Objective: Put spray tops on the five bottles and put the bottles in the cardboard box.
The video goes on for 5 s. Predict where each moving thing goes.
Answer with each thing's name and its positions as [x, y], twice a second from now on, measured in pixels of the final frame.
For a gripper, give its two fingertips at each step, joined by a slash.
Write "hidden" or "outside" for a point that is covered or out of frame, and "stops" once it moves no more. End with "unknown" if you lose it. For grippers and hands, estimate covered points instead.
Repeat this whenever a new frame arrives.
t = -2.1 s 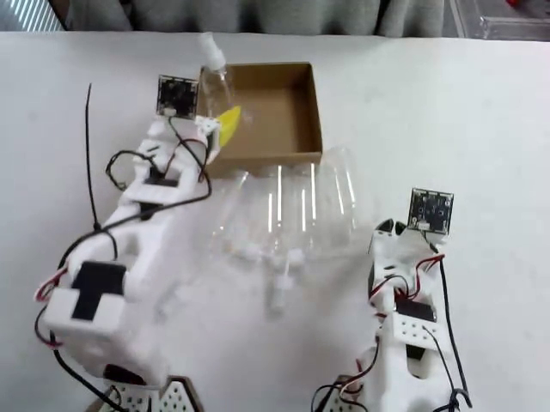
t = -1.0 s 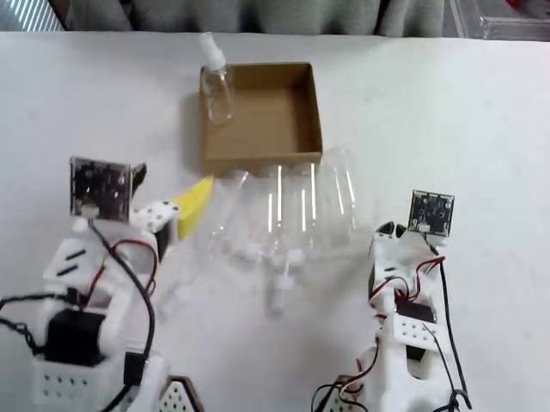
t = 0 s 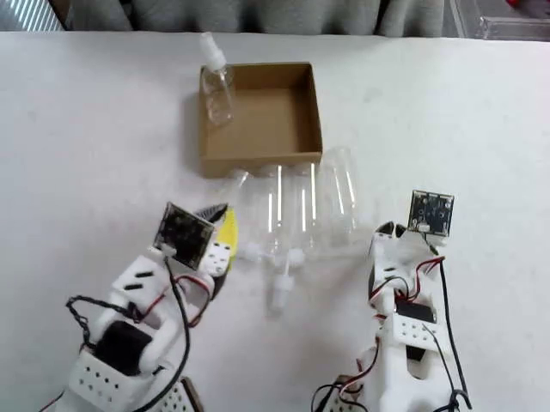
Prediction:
clear plastic bottle: [228, 213] [228, 213] [228, 213] [222, 211] [209, 208] [226, 207] [235, 207] [235, 207] [235, 207] [232, 210] [229, 210]
clear plastic bottle: [272, 209] [272, 209] [272, 209] [272, 209] [272, 209] [282, 210] [288, 210] [288, 210] [288, 210] [285, 210] [282, 210]
clear plastic bottle: [304, 207] [304, 207] [304, 207] [304, 207] [304, 207] [318, 205] stops
clear plastic bottle: [340, 192] [340, 192] [340, 192] [340, 192] [340, 192] [354, 192] [360, 191] stops
left gripper: [227, 204]/[232, 208] [236, 198]/[241, 201] [242, 205]/[250, 209] [220, 216]/[229, 220] [170, 210]/[179, 213] [183, 197]/[192, 193] [222, 189]/[231, 183] [241, 187]/[252, 181] [243, 196]/[255, 193] [229, 202]/[241, 200] [216, 211]/[227, 212]

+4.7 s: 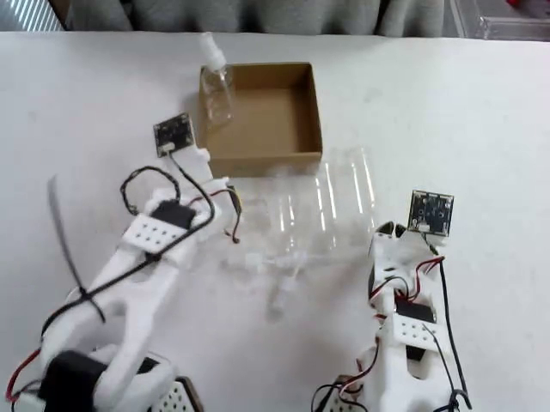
clear plastic bottle: [230, 211] [228, 209] [228, 209] [228, 209] [228, 209] [228, 209] [228, 209] [227, 210] [225, 212] [215, 235] [221, 262]
white spray top: [175, 294] [175, 294] [175, 294] [171, 291] [170, 290] [167, 287] [167, 287] [167, 287] [167, 287] [165, 288] [166, 303]
white spray top: [247, 262] [247, 262] [247, 262] [247, 262] [247, 262] [247, 262] [247, 262] [247, 262] [247, 262] [247, 270] [252, 311]
white spray top: [284, 292] [284, 292] [284, 292] [284, 292] [284, 292] [284, 292] [284, 292] [284, 292] [284, 292] [284, 292] [289, 303]
left gripper: [223, 204]/[234, 202] [211, 216]/[222, 218] [215, 213]/[228, 212] [200, 216]/[229, 211] [196, 221]/[244, 208] [191, 210]/[244, 177] [189, 208]/[244, 171] [190, 212]/[244, 176] [191, 221]/[243, 186] [187, 222]/[223, 199] [174, 215]/[209, 190]

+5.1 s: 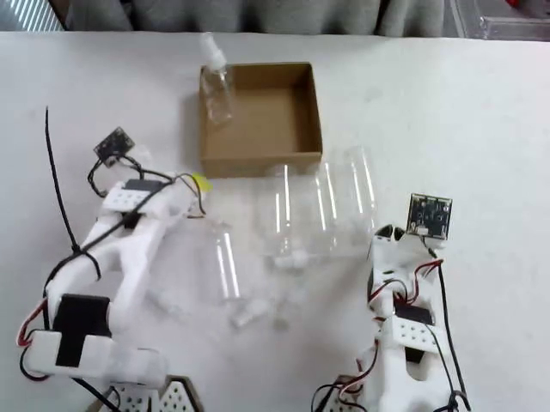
clear plastic bottle: [224, 262] [225, 262] [226, 262] [227, 262] [229, 262] [229, 262] [221, 262] [192, 245] [133, 224] [74, 221] [24, 230]
left gripper: [172, 214]/[210, 187] [183, 225]/[223, 207] [194, 236]/[237, 226] [202, 241]/[247, 236] [209, 243]/[255, 239] [210, 249]/[255, 248] [205, 249]/[245, 248] [175, 234]/[211, 229] [112, 215]/[145, 201] [55, 215]/[80, 194] [9, 225]/[22, 199]
right gripper: [391, 225]/[397, 227] [389, 225]/[395, 227] [387, 224]/[393, 227] [386, 224]/[392, 227] [386, 224]/[392, 227] [386, 224]/[392, 227] [386, 224]/[392, 227] [389, 228]/[396, 230] [353, 244]/[361, 242] [279, 271]/[288, 259] [200, 300]/[210, 275]

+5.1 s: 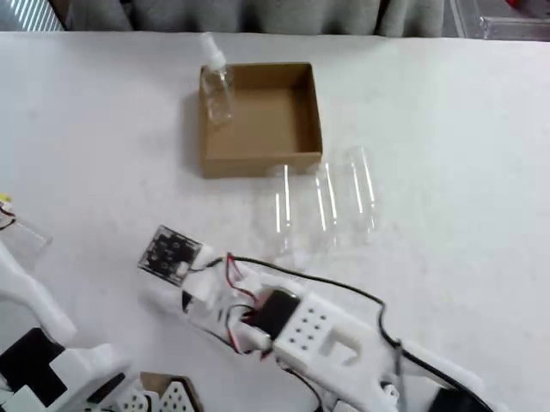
clear plastic bottle: [14, 232] [0, 227] [1, 227] [34, 211] [123, 180] [184, 188] [203, 208] [211, 211] [216, 210] stops
white spray top: [167, 305] hidden hidden hidden [302, 158] [356, 110] [356, 57] [256, 37] [189, 39] [201, 34] [228, 26]
left gripper: [0, 227]/[10, 200] outside outside [11, 203]/[45, 178] [103, 171]/[147, 159] [168, 171]/[215, 175] [191, 182]/[239, 195] [200, 181]/[249, 197] [205, 179]/[253, 196] stops
right gripper: [184, 306]/[194, 278] [163, 314]/[173, 291] [164, 312]/[171, 297] [173, 288]/[180, 274] [257, 199]/[279, 186] [338, 104]/[373, 99] [329, 40]/[381, 37] [225, 18]/[276, 8] [163, 29]/[205, 15] [176, 27]/[215, 12] [203, 15]/[242, 3]

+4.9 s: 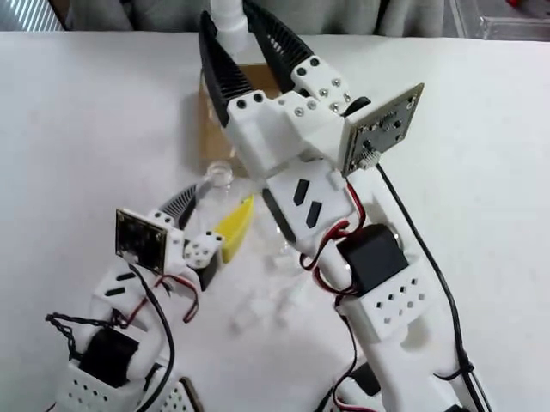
clear plastic bottle: [218, 211] [218, 211] [218, 211] [218, 211] [218, 212] [218, 213] [218, 213] [218, 213] [219, 212] [201, 200] [192, 155]
white spray top: [230, 24] [217, 36] [219, 60] [221, 84] [220, 118] [218, 154] hidden hidden [214, 157] [187, 141] [168, 89]
left gripper: [206, 181]/[253, 196] [206, 181]/[253, 196] [206, 181]/[253, 196] [206, 181]/[253, 196] [205, 182]/[253, 197] [205, 183]/[253, 198] [206, 182]/[253, 199] [207, 181]/[253, 199] [207, 181]/[255, 200] [185, 170]/[235, 178] [174, 130]/[220, 130]
right gripper: [205, 11]/[245, 0] [195, 33]/[231, 17] [198, 56]/[233, 44] [201, 79]/[234, 71] [196, 112]/[232, 98] [189, 146]/[229, 124] [196, 129]/[223, 115] [203, 112]/[217, 105] [212, 111]/[221, 108] [261, 100]/[271, 100] [242, 182]/[250, 179]

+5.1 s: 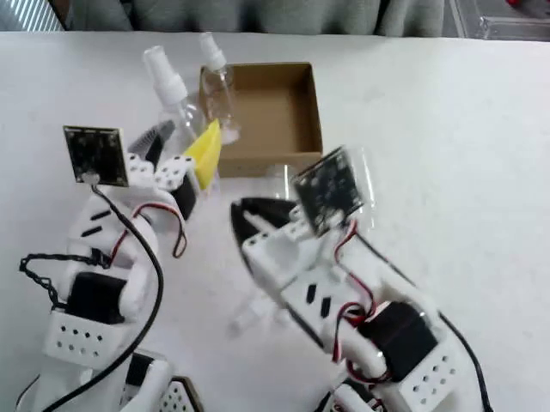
clear plastic bottle: [191, 144] [205, 148] [194, 156] [195, 155] [198, 158] [193, 138] [205, 109] [216, 101] [216, 105] stops
white spray top: [165, 77] [182, 74] [169, 87] [167, 88] [159, 106] [153, 89] [177, 67] [193, 61] [196, 66] [197, 70] [201, 70]
left gripper: [173, 121]/[217, 119] [187, 121]/[235, 124] [178, 131]/[227, 134] [177, 131]/[226, 134] [171, 135]/[223, 134] [168, 116]/[215, 112] [187, 97]/[227, 92] [199, 92]/[236, 88] [200, 94]/[237, 89] stops
right gripper: [234, 203]/[242, 199] [188, 230]/[196, 219] [198, 218]/[206, 209] [204, 214]/[213, 202] [219, 202]/[227, 195] [262, 199]/[268, 196] [316, 219]/[322, 219] [332, 221]/[337, 222] stops

